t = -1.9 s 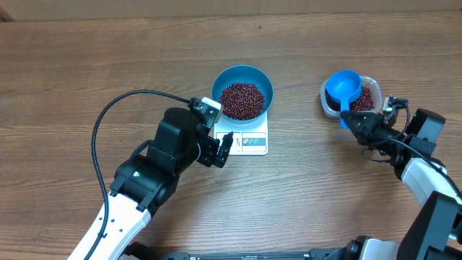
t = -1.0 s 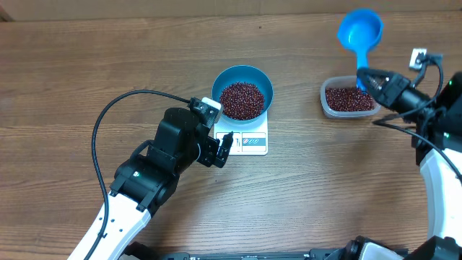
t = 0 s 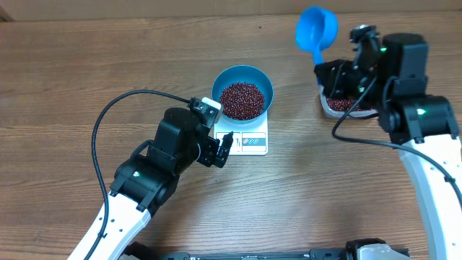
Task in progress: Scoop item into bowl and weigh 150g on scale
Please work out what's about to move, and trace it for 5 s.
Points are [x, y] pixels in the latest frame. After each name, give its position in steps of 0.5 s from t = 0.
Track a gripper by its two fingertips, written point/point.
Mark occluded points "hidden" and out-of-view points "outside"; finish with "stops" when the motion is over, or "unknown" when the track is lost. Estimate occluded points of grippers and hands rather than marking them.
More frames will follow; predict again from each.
blue plastic scoop: [316, 38] [298, 48] [280, 59] [265, 68] [262, 70] [259, 74] [257, 77] [256, 79] [255, 80] [253, 84] [249, 87]
robot's right gripper: [318, 71]/[318, 71] [313, 88]/[313, 88] [311, 87]/[311, 87] [276, 94]/[276, 94] [273, 83]/[274, 83] [276, 96]/[276, 96] [260, 100]/[260, 100] [260, 101]/[260, 101] [261, 101]/[261, 101] [262, 107]/[262, 107] [257, 109]/[257, 109]

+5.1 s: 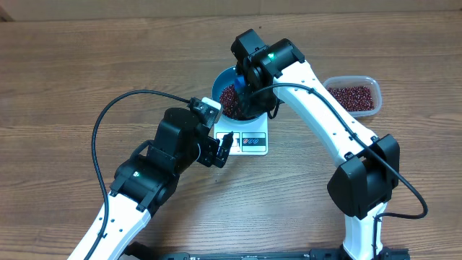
blue plastic scoop: [248, 87] [247, 88] [249, 87] [251, 86] [253, 84] [254, 83] stops
robot's right gripper: [255, 110]/[255, 110] [253, 109]/[253, 109] [254, 104]/[254, 104] [255, 103]/[255, 103] [260, 103]/[260, 103] [263, 102]/[263, 102] [266, 100]/[266, 100] stops

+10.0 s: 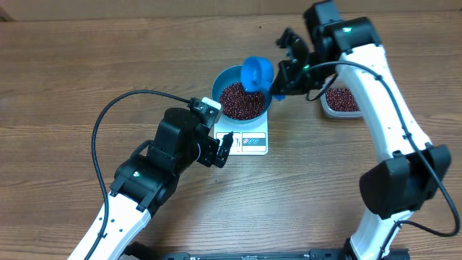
blue plastic scoop: [259, 77] [319, 72] [367, 69] hidden hidden hidden hidden hidden [346, 98] stops
robot's right gripper: [277, 90]/[277, 90] [344, 78]/[344, 78] [374, 90]/[375, 90] [377, 87]/[377, 87] [376, 86]/[376, 86] [361, 95]/[361, 95] [332, 90]/[332, 90] [328, 94]/[328, 94] [325, 93]/[337, 109] [336, 99]/[355, 122] [345, 99]/[369, 120]

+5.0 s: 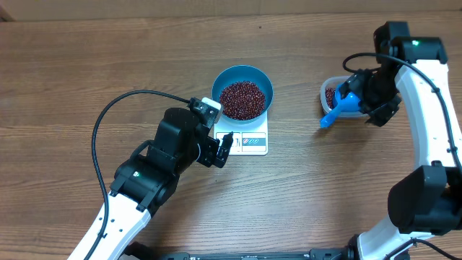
robot's left gripper: [196, 119]/[231, 136] [196, 119]/[231, 136] [196, 119]/[231, 136] [196, 119]/[231, 136] [196, 119]/[231, 136] [196, 119]/[231, 136] [196, 119]/[231, 136] [200, 125]/[233, 141] [207, 126]/[238, 140] [211, 129]/[241, 143] [210, 133]/[239, 146]
robot's right gripper: [345, 99]/[369, 120] [358, 74]/[397, 94] [359, 73]/[401, 89] [360, 66]/[400, 83] stops

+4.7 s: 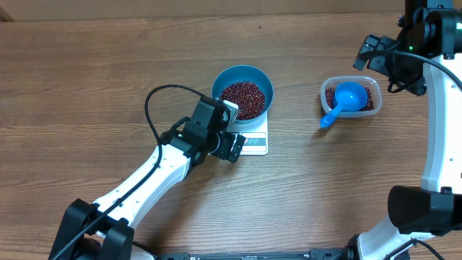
robot's left gripper: [211, 129]/[240, 143] [210, 133]/[239, 146] [216, 112]/[246, 125] [214, 113]/[245, 126] [214, 145]/[242, 158] [214, 145]/[243, 158] [200, 146]/[232, 153] [200, 145]/[232, 151] [203, 112]/[234, 133] [162, 71]/[205, 95] [109, 105]/[156, 110]

